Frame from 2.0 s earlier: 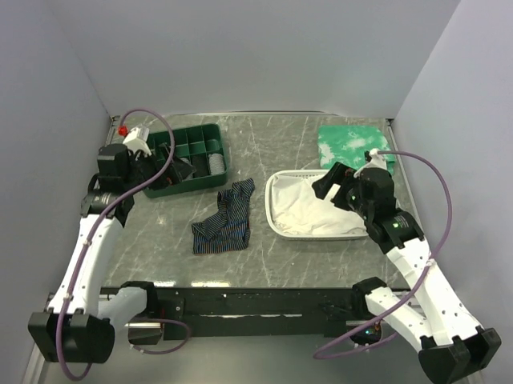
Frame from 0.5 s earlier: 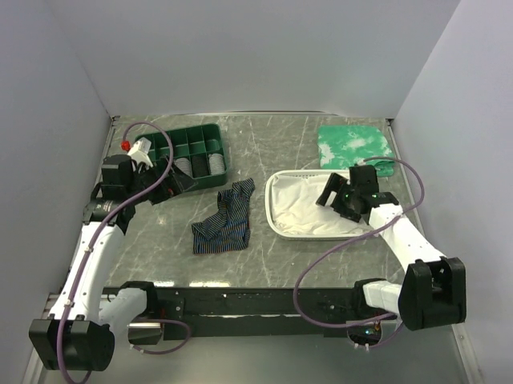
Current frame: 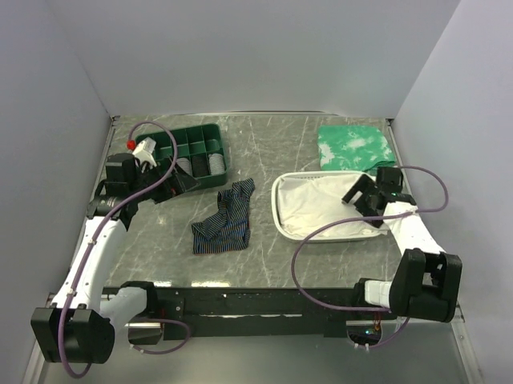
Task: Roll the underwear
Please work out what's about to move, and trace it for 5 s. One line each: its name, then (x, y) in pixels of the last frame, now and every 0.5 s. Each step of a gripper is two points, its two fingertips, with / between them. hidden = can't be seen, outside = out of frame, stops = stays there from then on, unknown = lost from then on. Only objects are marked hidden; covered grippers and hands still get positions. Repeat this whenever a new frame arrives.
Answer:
white basket with white cloth: (326, 206) (337, 210) (339, 210) (341, 210) (376, 207) (382, 206) stops
robot's left gripper: (180, 190)/(199, 182) (181, 191)/(200, 183) (176, 189)/(195, 181) (174, 191)/(194, 183) (175, 192)/(195, 183) (175, 192)/(195, 183) (174, 192)/(194, 183) (171, 203)/(192, 193) (173, 216)/(192, 203) (187, 232)/(204, 219) (198, 245)/(204, 240)
robot's right gripper: (345, 202)/(365, 219) (323, 190)/(344, 201) (256, 202)/(279, 203) (256, 206)/(280, 210) (287, 201)/(310, 209) (290, 206)/(314, 212) (276, 201)/(300, 204) (256, 209)/(279, 209) (242, 221)/(255, 220) (239, 229)/(251, 228) (242, 233)/(247, 232)

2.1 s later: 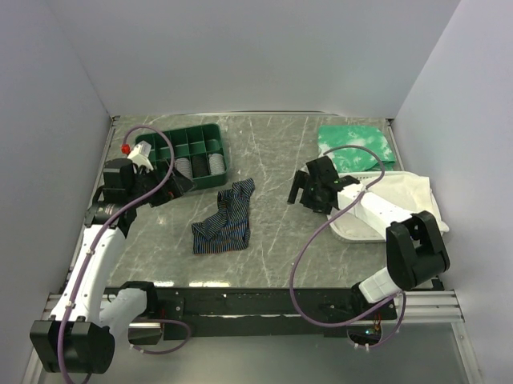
robot's left gripper: (175, 192)/(195, 183) (175, 192)/(195, 183) (173, 192)/(193, 182) (171, 205)/(192, 194) (174, 218)/(193, 205) (189, 234)/(205, 221) (199, 245)/(204, 242) (201, 246)/(201, 246) (196, 253)/(207, 244) (208, 250)/(208, 250) (201, 214)/(201, 214)
robot's right gripper: (289, 202)/(313, 210) (289, 205)/(312, 211) (276, 201)/(300, 204) (254, 211)/(275, 211) (242, 223)/(255, 221) (239, 231)/(251, 229) (243, 233)/(245, 232) (246, 232)/(246, 232) (247, 228)/(247, 228) (247, 229)/(247, 229) (248, 225)/(262, 223)

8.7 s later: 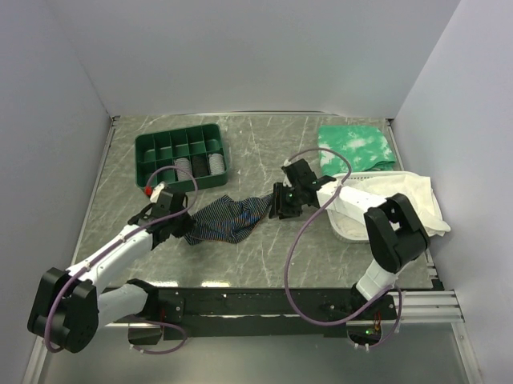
dark striped underwear: (228, 218) (228, 219) (229, 220) (230, 221) (230, 223) (231, 224) (232, 225) (233, 226) stops
robot's left gripper: (194, 224)/(194, 224) (195, 224)/(195, 224) (196, 224)/(196, 224) (196, 224)/(196, 224) (192, 218)/(192, 218) (179, 216)/(179, 216) (165, 214)/(165, 214) (179, 235)/(179, 235) (199, 219)/(199, 219) (194, 203)/(194, 203) (183, 210)/(203, 194)
robot's right gripper: (270, 216)/(279, 217) (265, 214)/(273, 215) (260, 212)/(266, 212) (262, 214)/(262, 214) (270, 211)/(270, 211) (278, 226)/(278, 226) (281, 241)/(281, 241) (268, 269)/(268, 269) (268, 216)/(276, 220) (271, 208)/(280, 209) (271, 239)/(279, 238)

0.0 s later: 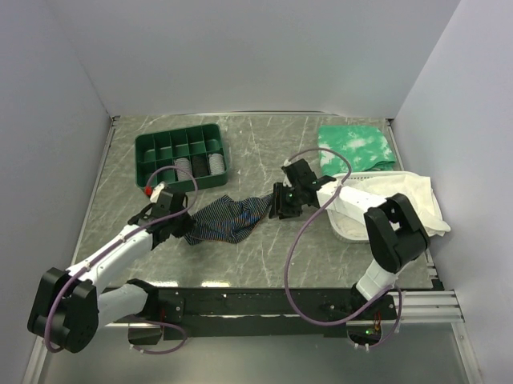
dark striped underwear: (228, 218) (228, 219) (229, 220) (230, 222) (230, 223) (231, 224) (232, 225) (233, 226) stops
robot's left gripper: (194, 224)/(194, 224) (195, 224)/(195, 224) (196, 224)/(196, 224) (196, 224)/(196, 224) (192, 218)/(192, 218) (179, 216)/(179, 216) (165, 214)/(165, 214) (179, 235)/(179, 235) (199, 219)/(199, 219) (194, 203)/(194, 203) (183, 210)/(203, 194)
robot's right gripper: (270, 216)/(279, 217) (265, 214)/(273, 215) (260, 212)/(266, 212) (262, 214)/(262, 214) (270, 211)/(270, 211) (278, 226)/(278, 226) (281, 241)/(281, 241) (268, 269)/(268, 269) (268, 216)/(276, 220) (271, 208)/(280, 209) (271, 239)/(279, 238)

